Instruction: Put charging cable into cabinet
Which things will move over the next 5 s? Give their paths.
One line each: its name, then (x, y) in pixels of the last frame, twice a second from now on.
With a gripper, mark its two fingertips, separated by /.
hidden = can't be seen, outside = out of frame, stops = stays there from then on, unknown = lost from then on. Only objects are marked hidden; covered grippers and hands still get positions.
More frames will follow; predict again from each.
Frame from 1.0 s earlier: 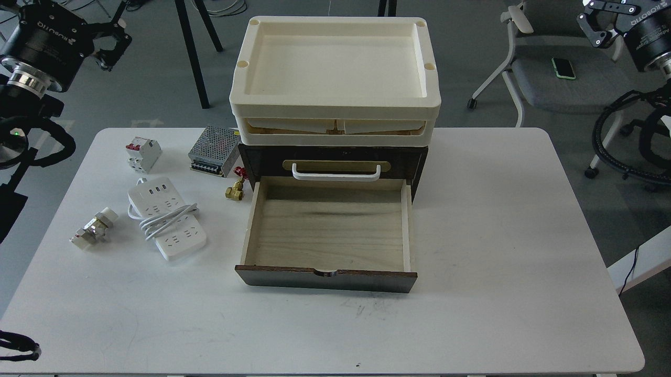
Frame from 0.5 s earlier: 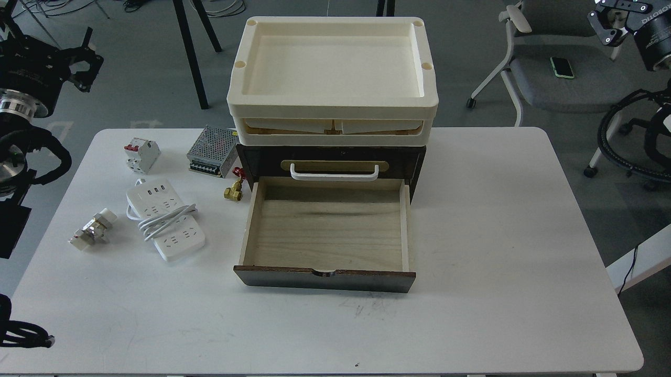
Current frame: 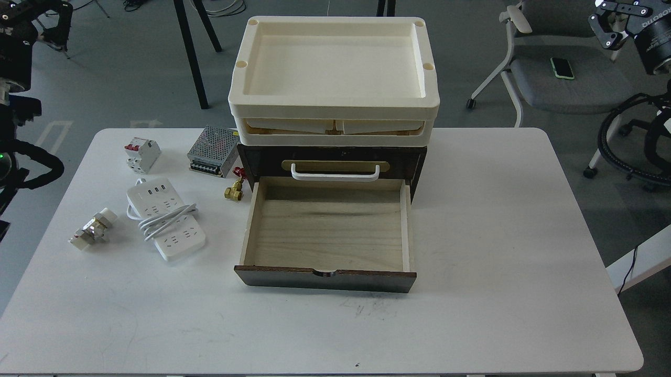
white power strip with cable: (167, 218) (167, 218) (167, 218) (167, 218) (166, 218) (166, 219) (171, 218) (226, 203) (274, 213) (307, 221) (331, 229)
robot's left gripper: outside outside/(131, 32) (186, 215)/(155, 194) (197, 212)/(168, 194) (194, 216)/(174, 202) (173, 210)/(167, 206) (173, 204)/(173, 204) (231, 175)/(231, 175) (298, 190)/(298, 190) (295, 202)/(295, 202) (328, 208)/(325, 210)
robot's right gripper: outside outside/(626, 14) outside/(632, 25) outside/(631, 32) outside/(636, 35) outside/(637, 36) outside/(640, 40) outside/(644, 42) outside/(650, 43) outside/(652, 46) outside/(654, 47)

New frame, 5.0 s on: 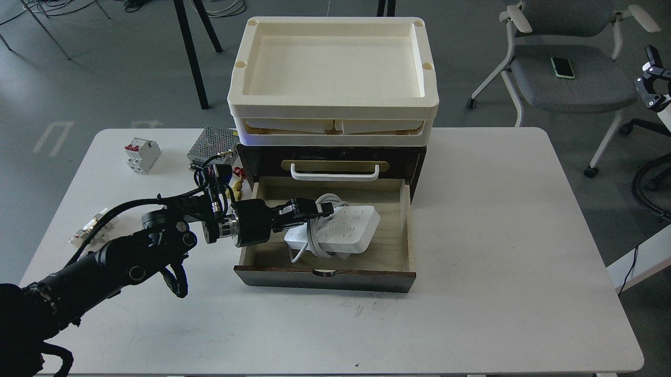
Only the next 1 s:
white power strip with cable: (332, 229) (319, 230) (294, 226)
robot's left gripper: (330, 209)/(326, 212) (332, 204)/(316, 220) (287, 203)/(273, 224)

